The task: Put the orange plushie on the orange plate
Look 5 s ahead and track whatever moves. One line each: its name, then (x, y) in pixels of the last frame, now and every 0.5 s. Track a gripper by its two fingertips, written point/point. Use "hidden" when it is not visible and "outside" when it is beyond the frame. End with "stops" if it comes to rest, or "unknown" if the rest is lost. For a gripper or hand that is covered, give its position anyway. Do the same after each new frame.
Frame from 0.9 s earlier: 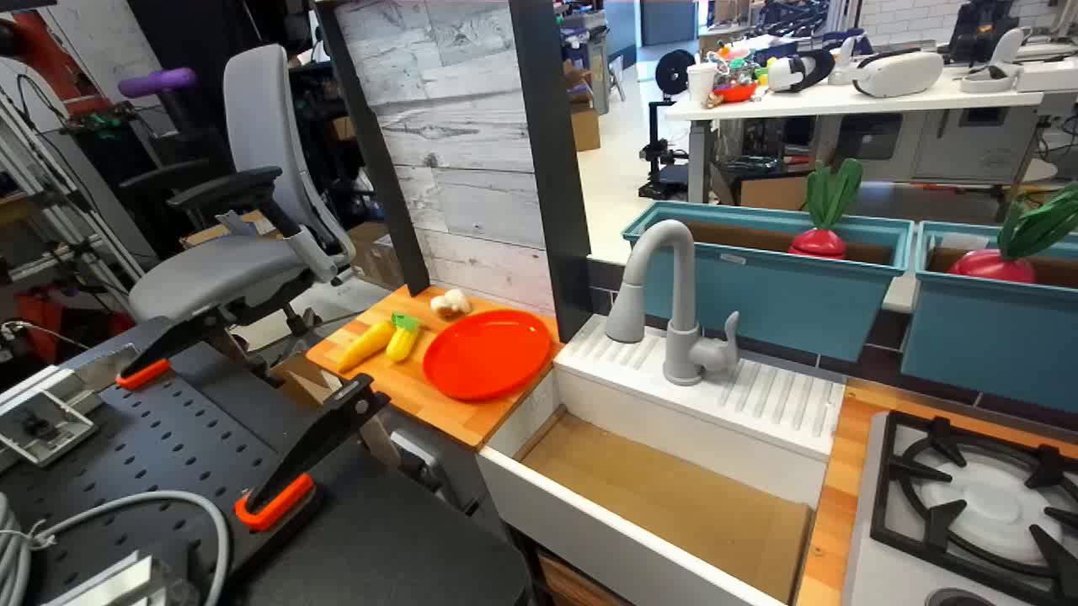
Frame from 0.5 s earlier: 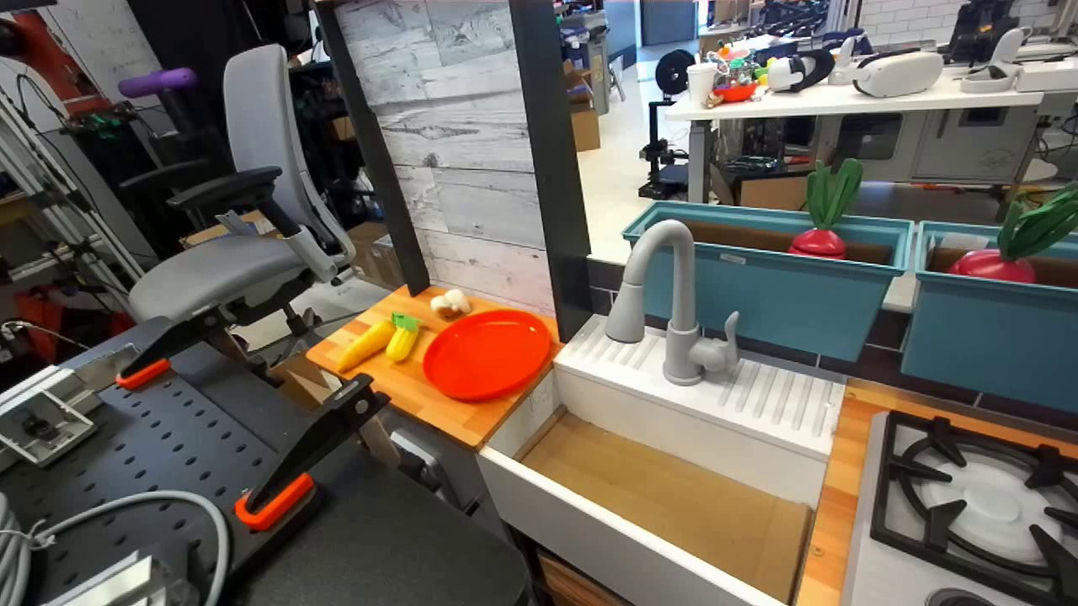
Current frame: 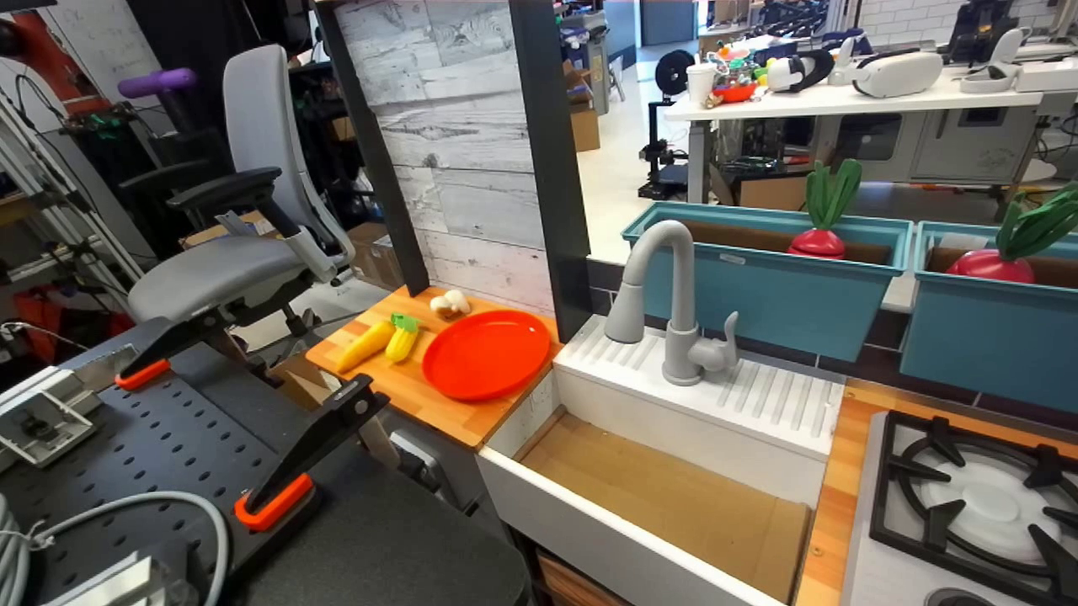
gripper: outside (277, 45)/(182, 95) (345, 226)/(262, 239) (361, 290)/(287, 295) (396, 297)/(330, 299) (404, 313)/(343, 315) (402, 317)/(345, 318) (402, 317)/(345, 318) (392, 309)/(339, 305) (382, 320)/(333, 313) (377, 337)/(329, 330)

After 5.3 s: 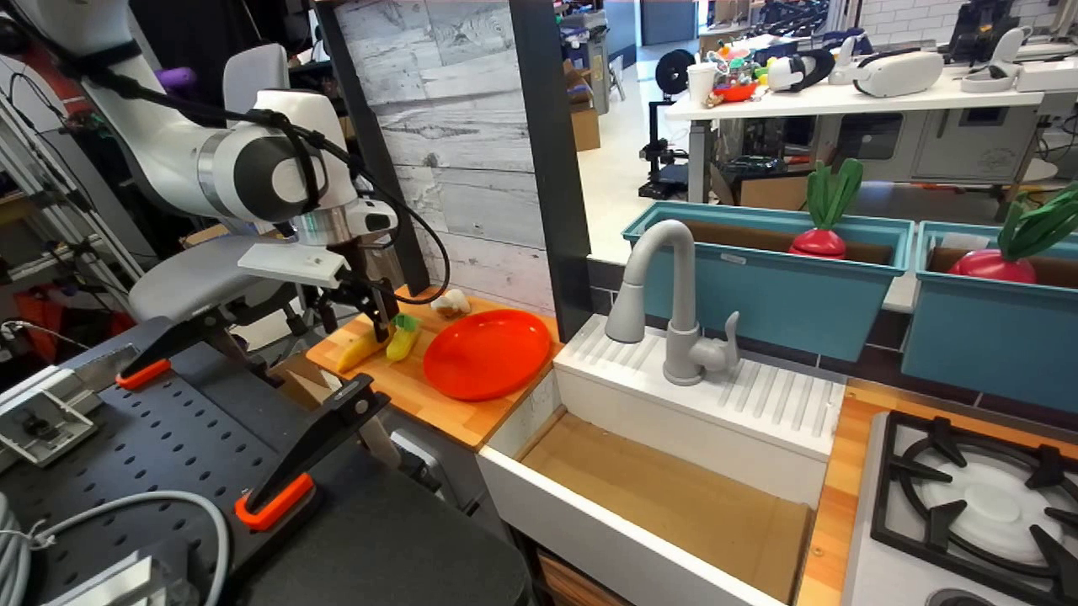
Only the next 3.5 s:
orange carrot plushie: (372, 342) (367, 340) (357, 335) (343, 317) (384, 305) (438, 295) (462, 316) (483, 337)
gripper: (381, 338)/(334, 331) (379, 342)/(355, 337) (360, 338)/(355, 337) (344, 324)/(338, 323) (380, 290)/(374, 290) (445, 293)/(439, 292) (479, 316)/(473, 315) (490, 338)/(483, 336)

